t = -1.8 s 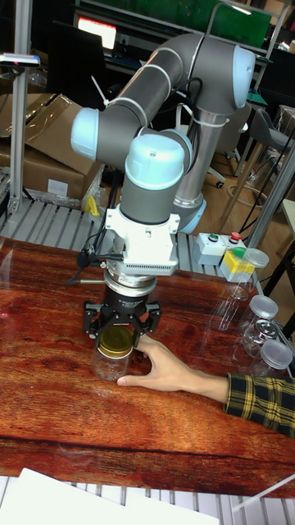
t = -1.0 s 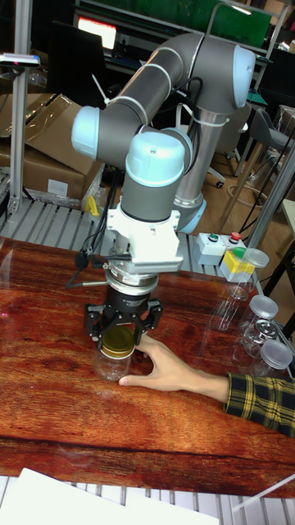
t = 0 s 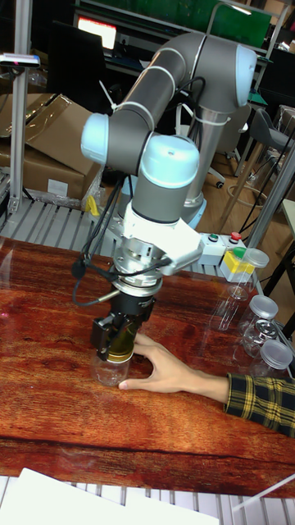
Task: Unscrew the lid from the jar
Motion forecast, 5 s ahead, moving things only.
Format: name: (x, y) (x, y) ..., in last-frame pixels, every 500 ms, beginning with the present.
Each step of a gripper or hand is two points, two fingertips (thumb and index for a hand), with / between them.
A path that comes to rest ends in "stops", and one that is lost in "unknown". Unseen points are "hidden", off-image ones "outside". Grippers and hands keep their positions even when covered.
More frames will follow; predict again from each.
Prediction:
gold metal lid: (117, 346) (116, 347) (116, 348) (115, 349) (115, 351) (114, 352) (115, 350) (115, 348) (115, 348) (115, 348) (116, 351)
black two-finger gripper: (104, 359)/(131, 337) (107, 361)/(127, 337) (109, 364)/(124, 337) (103, 360)/(125, 336) (98, 357)/(125, 335) (94, 355)/(125, 334) (94, 352)/(129, 339) (95, 350)/(133, 344) (95, 349)/(134, 346) (95, 348)/(134, 346) (96, 354)/(132, 345)

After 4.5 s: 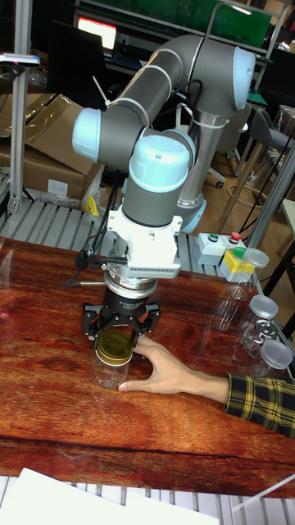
gold metal lid: (115, 348) (116, 351) (116, 352) (116, 353) (117, 356) (118, 358) (117, 357) (117, 355) (117, 353) (118, 350) (120, 347)
clear glass jar: (111, 364) (112, 368) (112, 370) (112, 371) (114, 375) (115, 376) (115, 375) (115, 374) (116, 372) (117, 367) (118, 364)
black two-finger gripper: (95, 348)/(134, 346) (96, 354)/(132, 345) (97, 358)/(129, 343) (98, 363)/(124, 342) (104, 369)/(121, 343) (108, 372)/(119, 344) (108, 373)/(120, 344) (109, 373)/(121, 344) (106, 370)/(122, 343) (97, 360)/(125, 339) (94, 353)/(130, 337)
human hand: (118, 388)/(125, 351) (120, 388)/(125, 352) (119, 390)/(123, 354) (117, 392)/(122, 357) (120, 394)/(124, 359) (122, 395)/(125, 360) (122, 394)/(125, 359) (123, 392)/(125, 358) (123, 390)/(125, 356) (124, 387)/(127, 353) (124, 383)/(128, 350)

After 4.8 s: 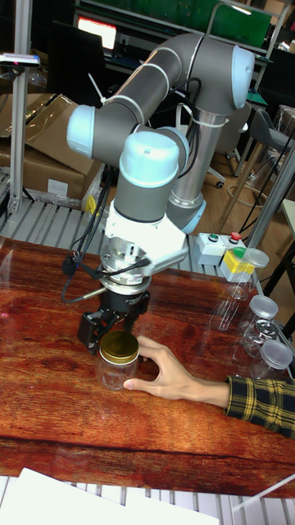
gold metal lid: (119, 348) (121, 345) (122, 343) (122, 343) (122, 343) (122, 343) (124, 341) (125, 340) (124, 341) (121, 344) (120, 344)
clear glass jar: (118, 365) (118, 362) (119, 360) (119, 359) (119, 359) (119, 359) (121, 358) (121, 357) (121, 358) (119, 362) (118, 362)
black two-finger gripper: (92, 354)/(127, 336) (96, 351)/(134, 339) (100, 348)/(142, 342) (101, 349)/(143, 344) (101, 353)/(143, 347) (101, 353)/(143, 347) (101, 350)/(145, 343) (101, 347)/(145, 341) (102, 347)/(143, 341) (101, 347)/(140, 342) (101, 348)/(138, 342)
human hand: (124, 384)/(128, 351) (124, 382)/(129, 349) (124, 379)/(131, 347) (124, 378)/(131, 347) (124, 379)/(131, 347) (124, 378)/(131, 347) (126, 377)/(133, 346) (126, 377)/(134, 345) (126, 378)/(133, 346) (124, 381)/(130, 348) (124, 382)/(129, 348)

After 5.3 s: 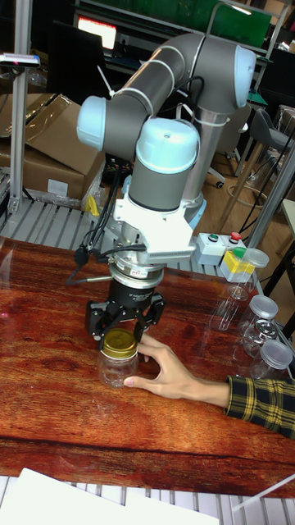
gold metal lid: (119, 344) (121, 334) (123, 324) (115, 311) (100, 309) (86, 312) (79, 323) (74, 331) (71, 334) (69, 335) (67, 337)
clear glass jar: (118, 362) (117, 364) (115, 365) (119, 366) (119, 372) (119, 377) (117, 382) (119, 391) (120, 390) (118, 378) (115, 367)
black two-finger gripper: (101, 349)/(137, 341) (103, 340)/(136, 329) (106, 330)/(134, 316) (97, 314)/(130, 307) (82, 311)/(117, 308) (68, 313)/(104, 312) (61, 324)/(97, 323) (56, 333)/(92, 331) (57, 333)/(93, 332) (63, 329)/(98, 328) (69, 325)/(103, 325)
human hand: (124, 382)/(129, 348) (123, 385)/(122, 350) (121, 387)/(116, 352) (122, 391)/(119, 355) (123, 396)/(118, 355) (125, 401)/(115, 354) (130, 401)/(112, 356) (138, 403)/(113, 364) (137, 401)/(114, 365) (131, 394)/(115, 360) (124, 387)/(115, 356)

